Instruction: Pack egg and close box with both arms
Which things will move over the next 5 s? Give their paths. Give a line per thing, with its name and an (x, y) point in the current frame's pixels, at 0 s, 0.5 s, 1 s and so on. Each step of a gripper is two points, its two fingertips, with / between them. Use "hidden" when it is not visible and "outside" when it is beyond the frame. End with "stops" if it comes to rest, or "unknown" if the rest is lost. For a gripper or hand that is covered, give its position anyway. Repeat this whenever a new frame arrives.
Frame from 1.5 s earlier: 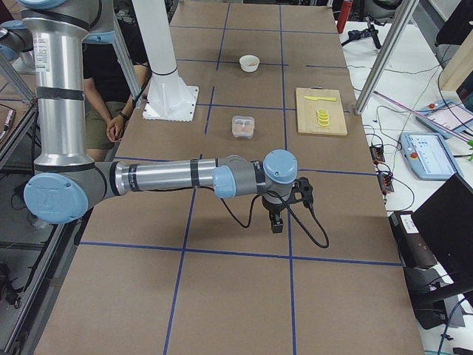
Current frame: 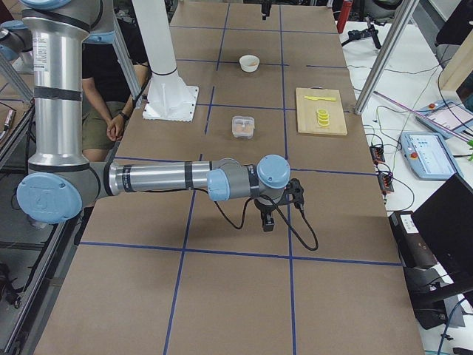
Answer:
robot's left gripper: (266, 19)/(263, 22) (262, 38)/(265, 41) (258, 51)/(265, 54) (251, 58)/(258, 62) (247, 61)/(253, 66) stops

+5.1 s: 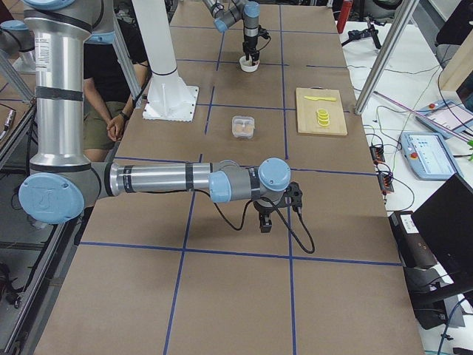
brown egg: (250, 64) (250, 64) (250, 64) (250, 64) (250, 63) (250, 62) (253, 67) (255, 74) (258, 81) (253, 97) (248, 111)
robot's left gripper: (247, 63)/(252, 67) (247, 63)/(253, 68) (248, 63)/(253, 68) (248, 63)/(253, 68) (248, 64)/(252, 68) (249, 63)/(252, 67) (248, 58)/(252, 61) (253, 64)/(257, 67) (256, 84)/(259, 87) (252, 103)/(255, 106) (245, 113)/(248, 116)
robot's right gripper: (260, 203)/(263, 227) (259, 203)/(262, 227) (259, 203)/(262, 227) (259, 203)/(262, 227) (259, 203)/(262, 227) (259, 203)/(262, 227) (259, 203)/(262, 227) (260, 200)/(263, 224) (261, 196)/(266, 219) stops

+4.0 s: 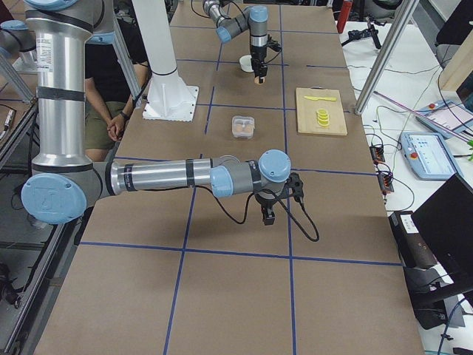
brown egg: (258, 80) (253, 96) (248, 111) (248, 115) (247, 120) (247, 124) hidden hidden (246, 124) hidden hidden
robot's left gripper: (256, 82)/(260, 85) (252, 102)/(256, 105) (245, 113)/(249, 115) (243, 117)/(247, 119) (244, 117)/(248, 120) (244, 114)/(250, 118) (256, 97)/(261, 101) (272, 64)/(274, 68) (283, 48)/(284, 51) (284, 33)/(284, 37) (282, 16)/(280, 21)
robot's right gripper: (261, 196)/(266, 219) (260, 194)/(266, 217) (259, 194)/(265, 217) (259, 194)/(265, 216) (259, 194)/(265, 216) (259, 193)/(265, 216) (261, 174)/(263, 195) (258, 140)/(257, 158) (247, 106)/(244, 121) (253, 94)/(249, 110) (267, 115)/(263, 133)

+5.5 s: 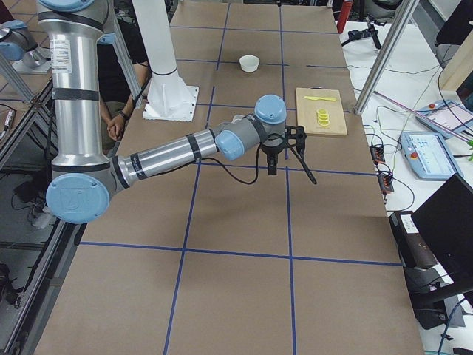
robot's left gripper: (282, 2)/(278, 9) outside/(273, 3) outside/(265, 5) outside/(263, 2) outside/(263, 0) outside outside/(259, 0) outside outside stops
robot's right gripper: (273, 150)/(273, 172) (270, 173)/(274, 197) (269, 180)/(273, 203) (269, 180)/(272, 204) (268, 184)/(271, 207) (267, 188)/(271, 211) stops

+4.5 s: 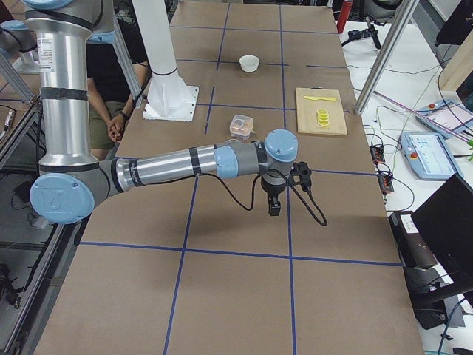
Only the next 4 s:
robot's right gripper: (268, 189)/(272, 212) (268, 190)/(272, 213) (268, 190)/(272, 213) (268, 190)/(272, 213) (268, 189)/(272, 213) (268, 189)/(272, 213) (268, 189)/(272, 212) (266, 195)/(270, 218) (268, 205)/(273, 230)

